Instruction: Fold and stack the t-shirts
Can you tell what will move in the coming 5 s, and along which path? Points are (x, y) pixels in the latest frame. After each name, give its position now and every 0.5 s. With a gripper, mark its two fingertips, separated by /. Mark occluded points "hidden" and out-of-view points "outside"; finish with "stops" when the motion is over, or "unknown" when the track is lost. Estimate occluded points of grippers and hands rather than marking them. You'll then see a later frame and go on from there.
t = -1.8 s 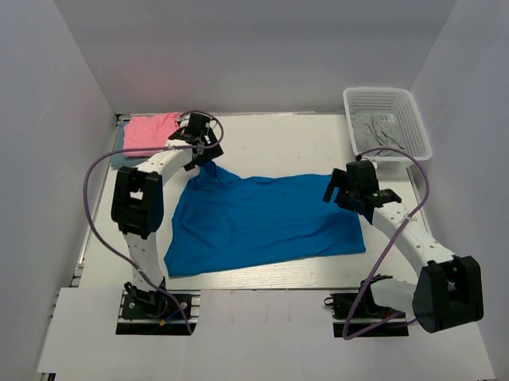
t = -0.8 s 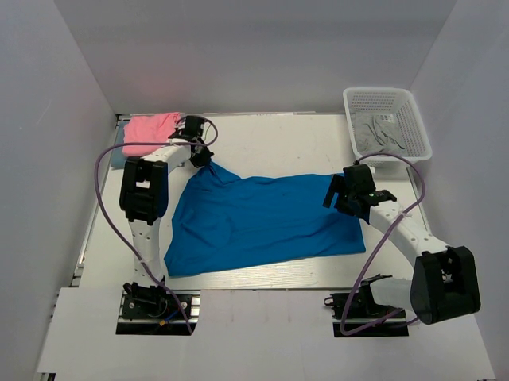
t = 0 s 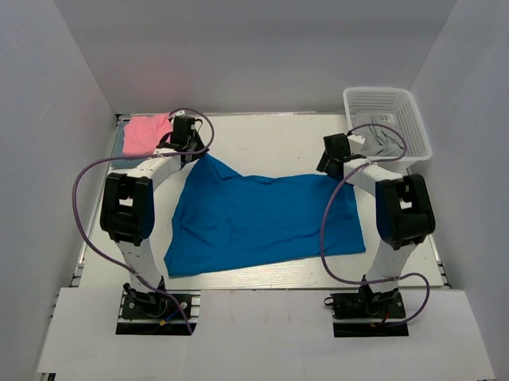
bright blue t-shirt: (256, 219) (256, 220) (256, 220) (257, 222) (261, 227) (265, 232) (264, 234) (263, 234) stops
robot's left gripper: (203, 151)/(203, 151) (205, 154)/(205, 154) (205, 157)/(205, 157) (199, 162)/(199, 162) (194, 201)/(194, 201) (198, 236)/(198, 236) (191, 258)/(204, 247) (185, 239)/(203, 223) (196, 225)/(215, 210) (195, 224)/(213, 209) (191, 214)/(211, 200)
robot's right gripper: (328, 168)/(349, 178) (334, 167)/(352, 177) (341, 173)/(344, 175) (346, 177)/(346, 177) (346, 180)/(346, 180) (348, 182)/(348, 182) (353, 199)/(360, 203) (341, 184)/(364, 196) (303, 200)/(326, 203) (335, 206)/(359, 214) (329, 192)/(352, 198)

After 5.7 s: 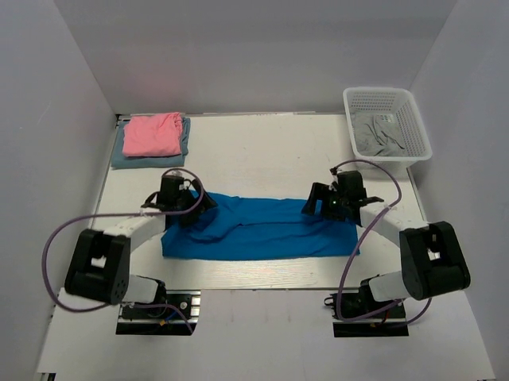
bright blue t-shirt: (258, 229) (258, 202) (252, 207) (250, 201) (248, 194) (247, 190) (247, 190) (247, 190) (246, 187) (244, 177) (243, 169)
robot's left gripper: (197, 218)/(216, 204) (228, 146)/(246, 136) (265, 138)/(280, 129) (251, 129)/(267, 118) (235, 111)/(255, 102) (215, 173)/(237, 166) (211, 261)/(231, 254) (223, 269)/(233, 267) (229, 262)/(229, 262) (233, 220)/(233, 220) (224, 175)/(224, 175)
robot's right gripper: (302, 211)/(322, 215) (274, 243)/(293, 239) (238, 270)/(254, 256) (243, 267)/(260, 252) (249, 261)/(267, 247) (269, 246)/(291, 241) (276, 259)/(298, 254) (272, 261)/(290, 258) (284, 264)/(284, 264) (269, 212)/(269, 212) (269, 167)/(269, 167)

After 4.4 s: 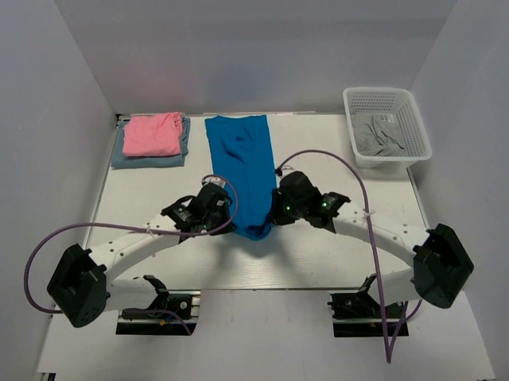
bright blue t-shirt: (244, 178) (243, 170) (242, 163) (242, 160) (242, 160) (241, 160) (241, 160) (243, 172) (252, 203) stops
robot's left gripper: (233, 228)/(233, 228) (225, 177)/(225, 177) (219, 166)/(219, 166) (201, 160)/(223, 150) (201, 196)/(225, 188) (215, 202)/(226, 198) (223, 199)/(224, 199) (224, 214)/(224, 214) (226, 226)/(227, 226) (229, 202)/(229, 202) (230, 183)/(230, 182)
robot's right gripper: (268, 218)/(268, 218) (268, 170)/(268, 170) (264, 156)/(264, 156) (250, 145)/(270, 145) (266, 184)/(286, 184) (268, 198)/(281, 199) (271, 198)/(273, 198) (276, 208)/(276, 208) (284, 224)/(284, 224) (289, 207)/(289, 207) (290, 186)/(290, 186)

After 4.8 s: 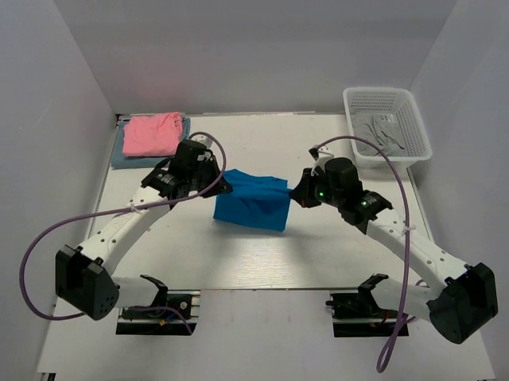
bright blue t-shirt: (253, 201) (252, 200) (251, 195) (251, 192) (251, 192) (249, 189) stops
robot's left gripper: (230, 189)/(230, 189) (230, 181)/(230, 181) (229, 170)/(230, 170) (212, 158)/(235, 150) (225, 168)/(241, 165) (234, 168)/(234, 168) (229, 161)/(229, 161) (221, 168)/(227, 167) (204, 167)/(227, 161) (206, 188)/(229, 183) (226, 185)/(230, 184)
robot's right gripper: (291, 193)/(291, 193) (289, 185)/(289, 185) (286, 174)/(286, 174) (272, 155)/(291, 157) (272, 168)/(291, 169) (277, 171)/(278, 172) (275, 165)/(275, 165) (273, 165)/(278, 166) (270, 158)/(289, 160) (277, 176)/(296, 177) (287, 182)/(307, 184)

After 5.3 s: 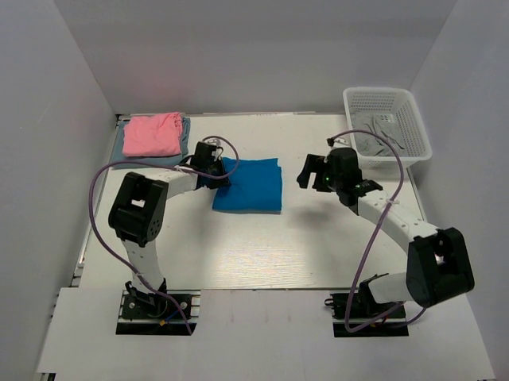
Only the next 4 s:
bright blue t-shirt: (248, 186) (224, 170) (198, 144) (181, 132) (168, 130) (160, 129) (152, 129) (146, 131) (146, 132)
robot's left gripper: (226, 184)/(229, 183) (206, 154)/(209, 154) (184, 123)/(187, 123) (168, 109)/(171, 110) (146, 110)/(149, 110) (135, 116)/(138, 117) (125, 119)/(128, 119) (107, 132)/(128, 127) (99, 122)/(124, 113)
robot's right gripper: (299, 178)/(321, 180) (316, 179)/(340, 184) (325, 174)/(349, 180) (326, 175)/(350, 181) (325, 176)/(350, 183) (323, 177)/(348, 182) (320, 178)/(345, 183) (320, 179)/(344, 183) (320, 174)/(345, 178)

